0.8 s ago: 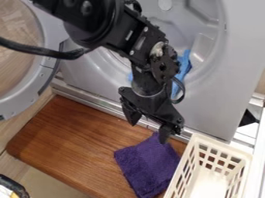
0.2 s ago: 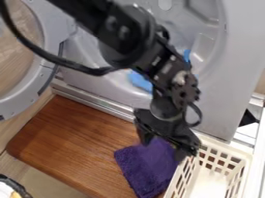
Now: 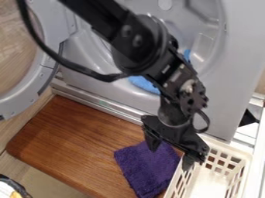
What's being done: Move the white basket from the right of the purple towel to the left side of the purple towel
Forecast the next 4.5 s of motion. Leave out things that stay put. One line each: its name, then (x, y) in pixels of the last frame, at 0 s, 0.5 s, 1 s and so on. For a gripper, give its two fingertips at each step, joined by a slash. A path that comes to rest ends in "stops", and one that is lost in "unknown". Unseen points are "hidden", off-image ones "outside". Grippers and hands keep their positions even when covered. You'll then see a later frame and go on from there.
white plastic basket: (210, 178) (211, 178) (211, 177) (198, 168) (160, 148) (104, 129) (78, 134) stops
black robot gripper: (153, 151)/(185, 170) (165, 170)/(186, 183) (174, 179)/(186, 186) (163, 165)/(173, 171) (123, 144)/(134, 149) (68, 131)/(79, 133) (43, 138)/(54, 139) (43, 142)/(53, 141) (46, 142)/(71, 137) (45, 140)/(79, 134)

